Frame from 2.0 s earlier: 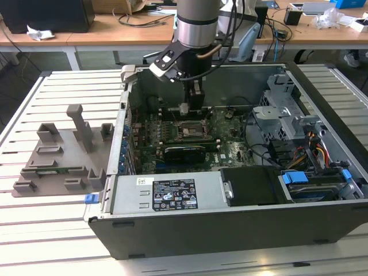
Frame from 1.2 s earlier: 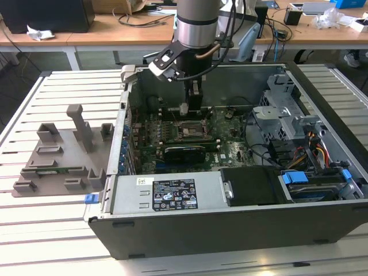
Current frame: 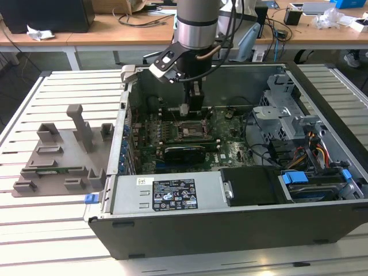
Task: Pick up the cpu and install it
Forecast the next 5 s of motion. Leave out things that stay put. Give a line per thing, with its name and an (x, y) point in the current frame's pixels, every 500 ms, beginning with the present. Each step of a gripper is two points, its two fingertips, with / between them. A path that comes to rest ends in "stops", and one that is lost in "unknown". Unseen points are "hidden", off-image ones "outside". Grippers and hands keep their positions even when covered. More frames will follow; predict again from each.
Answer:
silver square CPU: (188, 109) (188, 110) (188, 111) (189, 113) (189, 115) (189, 117) (190, 119) (191, 122) (192, 125) stops
gripper: (192, 121)/(189, 108) (191, 121)/(190, 109) (191, 122)/(189, 110) (191, 124)/(189, 111) (191, 125)/(190, 113) (191, 127)/(190, 115) (192, 130)/(190, 118) (194, 135)/(192, 123) (194, 137)/(192, 125) stops

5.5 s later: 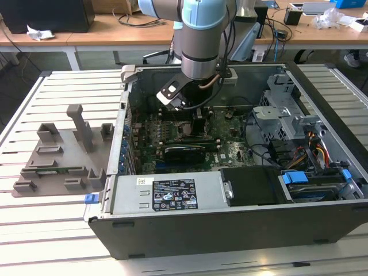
gripper: (194, 140)/(192, 126) (194, 140)/(191, 124) (194, 138)/(191, 123) (194, 138)/(191, 123) (194, 135)/(191, 120) (193, 131)/(192, 126) (193, 130)/(193, 130) (192, 130)/(192, 130) (192, 131)/(192, 131) (192, 133)/(192, 133) (195, 133)/(195, 133)

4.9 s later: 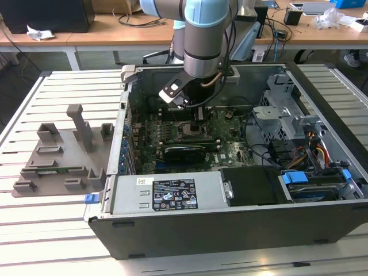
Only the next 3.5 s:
gripper: (194, 133)/(194, 133) (197, 132)/(197, 131) (197, 125)/(197, 125) (197, 120)/(197, 120) (198, 117)/(198, 117) (198, 115)/(198, 115) (198, 113)/(198, 113) (198, 111)/(198, 110)

